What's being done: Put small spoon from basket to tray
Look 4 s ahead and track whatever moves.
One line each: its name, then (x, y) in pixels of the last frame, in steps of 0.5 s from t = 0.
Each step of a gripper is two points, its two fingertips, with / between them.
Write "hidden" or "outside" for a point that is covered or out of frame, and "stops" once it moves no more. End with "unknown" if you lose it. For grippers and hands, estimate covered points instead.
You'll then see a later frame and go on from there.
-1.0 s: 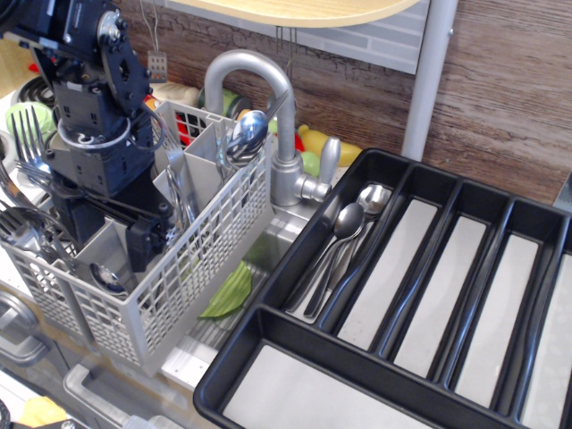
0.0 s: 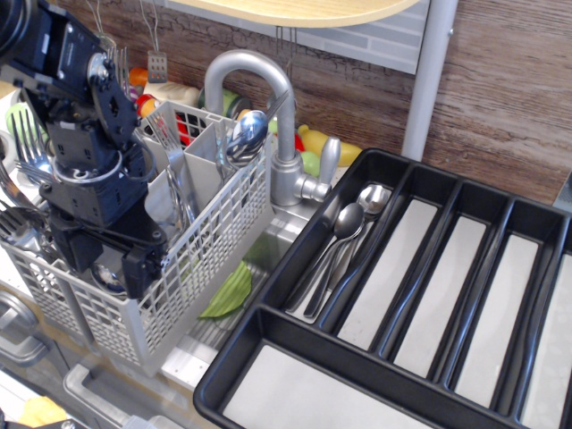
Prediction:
small metal spoon: (114, 298) (112, 295) (107, 281) (106, 214) (155, 161) (218, 161) (271, 173) (284, 196) (298, 219)
black robot gripper: (79, 271)/(136, 297) (82, 281)/(125, 300) (74, 269)/(122, 288) (71, 198)/(125, 222) (120, 136)/(181, 158) (187, 130)/(247, 145) (239, 147)/(294, 152) (257, 171)/(307, 177) (274, 196)/(320, 202)

